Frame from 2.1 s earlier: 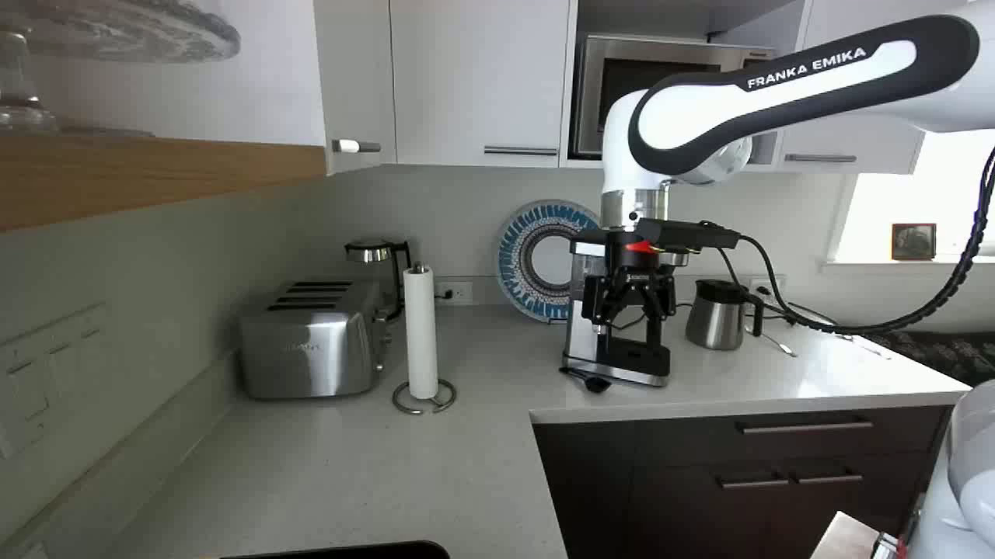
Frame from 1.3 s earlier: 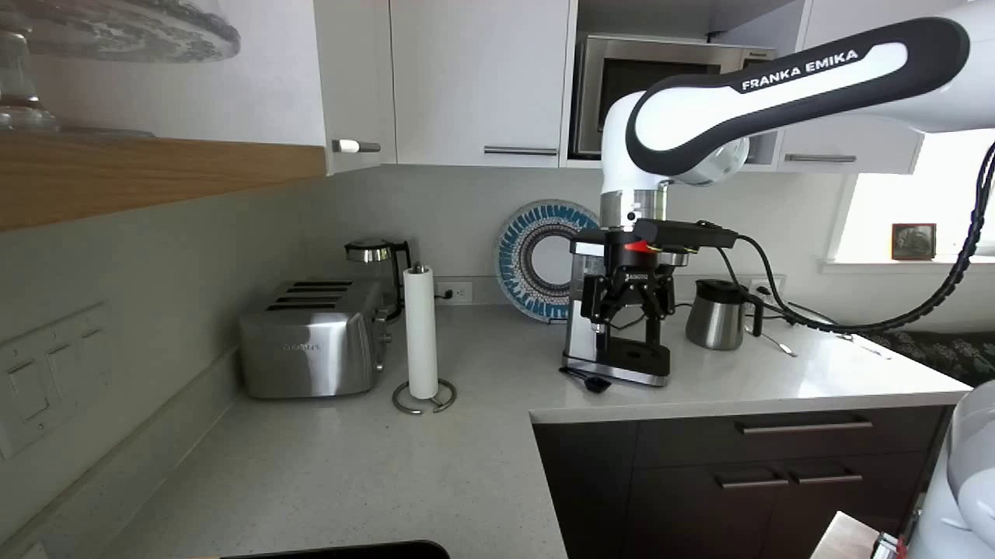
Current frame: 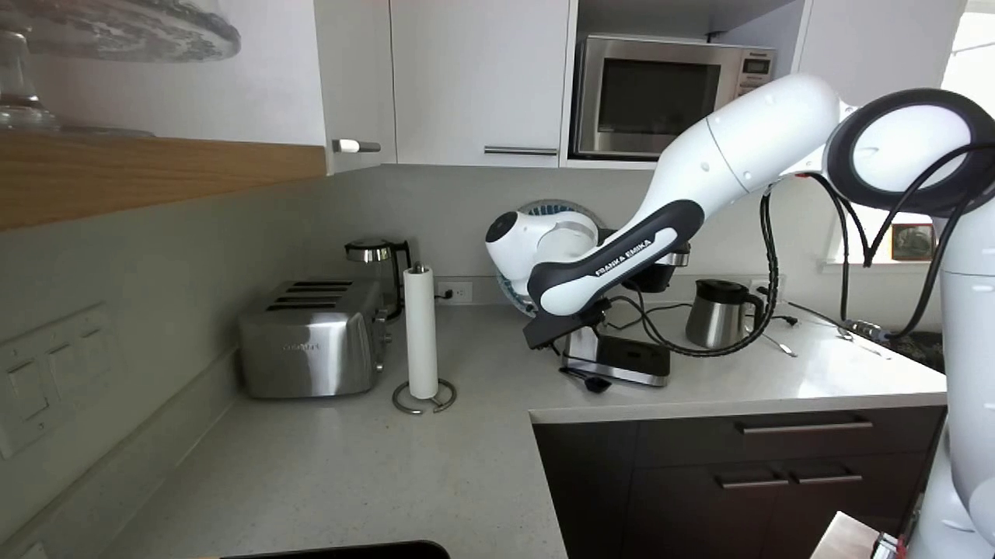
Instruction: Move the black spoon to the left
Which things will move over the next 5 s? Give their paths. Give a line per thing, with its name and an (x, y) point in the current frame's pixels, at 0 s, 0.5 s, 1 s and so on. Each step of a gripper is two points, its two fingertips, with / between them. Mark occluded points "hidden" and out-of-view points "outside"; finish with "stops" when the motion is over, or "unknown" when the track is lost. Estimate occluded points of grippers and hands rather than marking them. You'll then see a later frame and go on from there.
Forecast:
gripper: (596, 334)/(560, 351) (594, 332)/(558, 350) (592, 335)/(562, 357) (583, 349)/(556, 373) (587, 352)/(563, 378) (593, 353)/(572, 377) (594, 356)/(576, 377) (591, 359)/(575, 378) (586, 364)/(575, 377) (579, 370)/(576, 373) (571, 363)/(569, 365)

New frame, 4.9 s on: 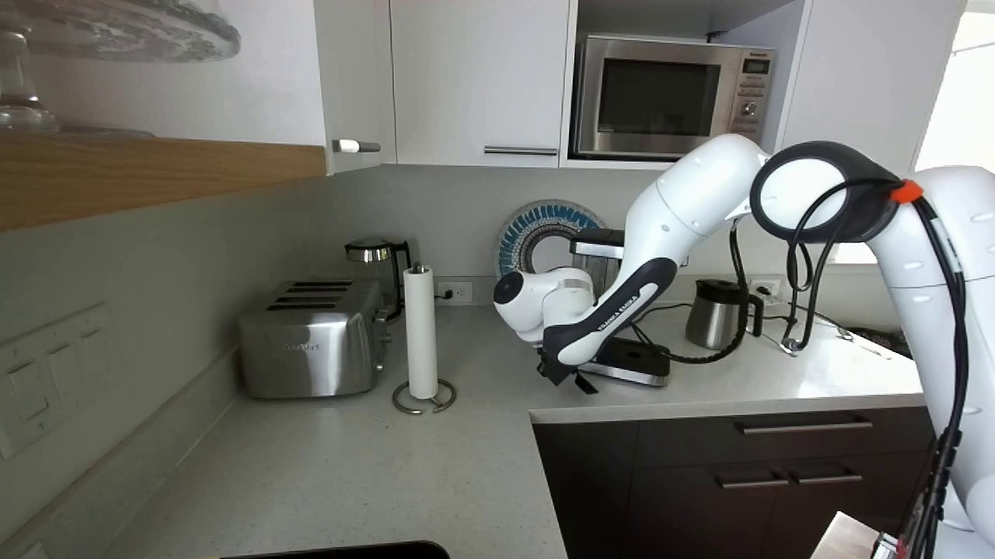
black spoon: (577, 376) hidden hidden (531, 336) (505, 363) hidden hidden hidden hidden hidden hidden
gripper: (573, 367)/(571, 369) (553, 335)/(551, 336) (535, 321)/(533, 322) (530, 325)/(529, 327) (493, 363)/(492, 365) (475, 385)/(475, 388) (473, 418)/(473, 421) (466, 429)/(465, 431) (462, 428)/(462, 431) (459, 428)/(457, 434) (448, 427)/(446, 434)

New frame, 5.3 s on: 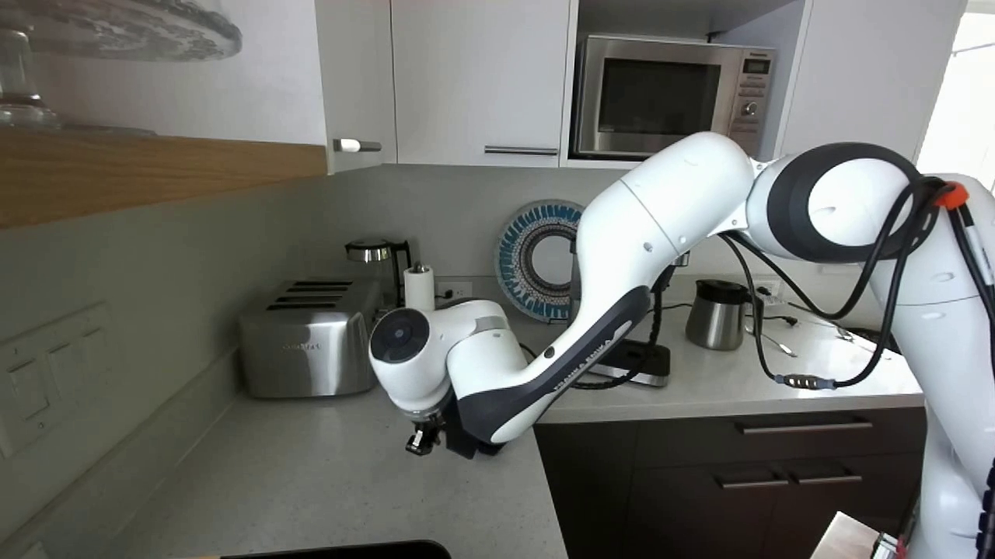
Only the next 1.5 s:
gripper: (445, 415)/(434, 438) (481, 399)/(457, 438) (564, 376)/(538, 404) (668, 323)/(640, 346)

